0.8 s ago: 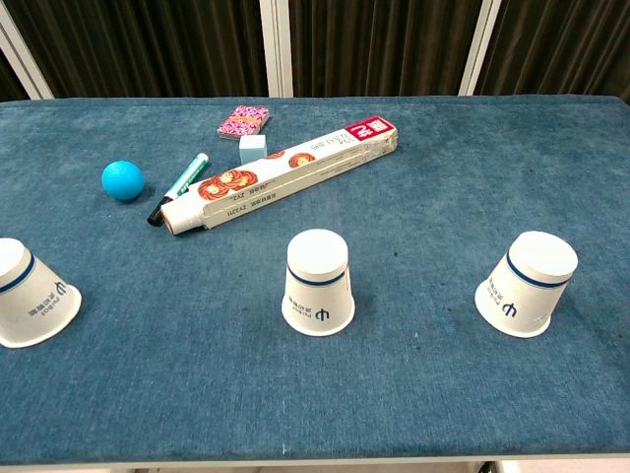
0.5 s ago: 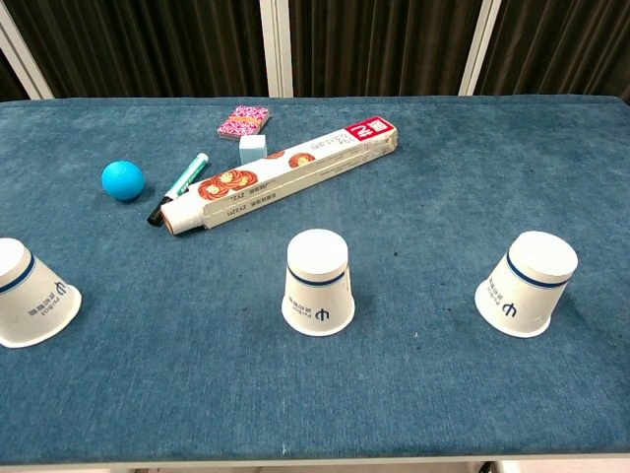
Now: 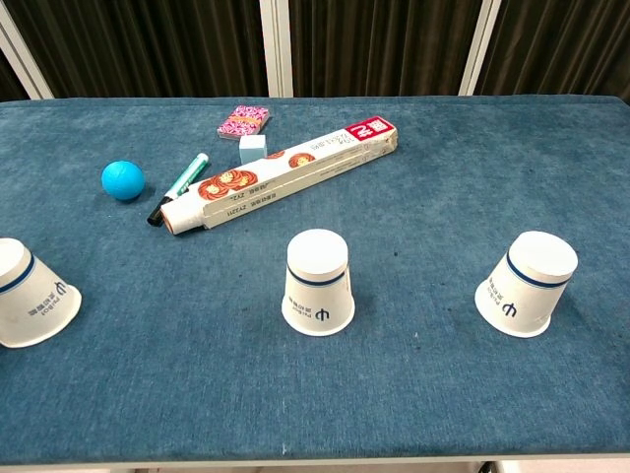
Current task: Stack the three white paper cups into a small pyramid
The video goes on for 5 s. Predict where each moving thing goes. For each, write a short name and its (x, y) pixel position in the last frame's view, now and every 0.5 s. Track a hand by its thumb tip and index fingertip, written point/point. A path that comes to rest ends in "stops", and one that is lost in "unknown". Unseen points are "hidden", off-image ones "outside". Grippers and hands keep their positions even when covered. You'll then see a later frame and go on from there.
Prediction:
white paper cup: (29, 293) (29, 293) (29, 293) (73, 274) (165, 271) (232, 274) (250, 279) stops
white paper cup: (526, 285) (526, 285) (526, 285) (526, 285) (526, 285) (526, 285) (526, 285) (526, 285) (526, 285) (525, 284) (505, 247)
left hand: outside outside (0, 301)/(34, 242) (37, 282)/(83, 227) (131, 277)/(181, 226) (205, 280)/(252, 233) (225, 285)/(268, 237) (207, 286)/(266, 218) (119, 262)/(176, 180) (34, 237)/(84, 146) (17, 240)/(63, 148)
right hand: outside outside outside outside outside outside outside outside outside (559, 293)/(491, 227) (538, 253)/(485, 210)

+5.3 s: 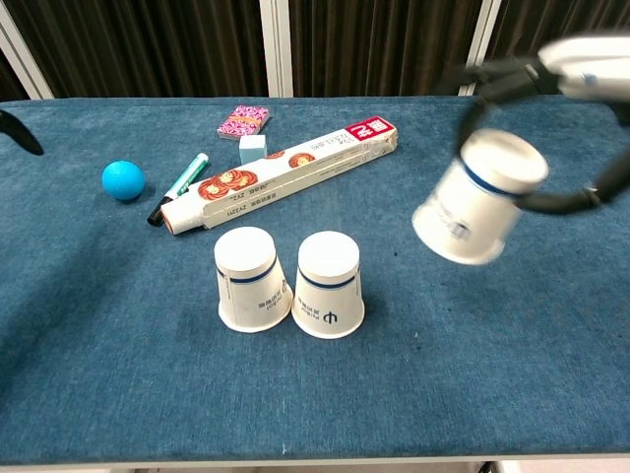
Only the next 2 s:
white paper cup: (477, 197) (332, 195) (278, 207) (271, 214) (271, 216)
left hand: (0, 246)/(41, 153) (0, 247)/(14, 152) (0, 246)/(6, 150) (0, 244)/(2, 148) outside
right hand: (516, 202)/(460, 155) (364, 193)/(302, 150) (301, 206)/(241, 170) (352, 185)/(313, 132) (496, 118)/(512, 22)

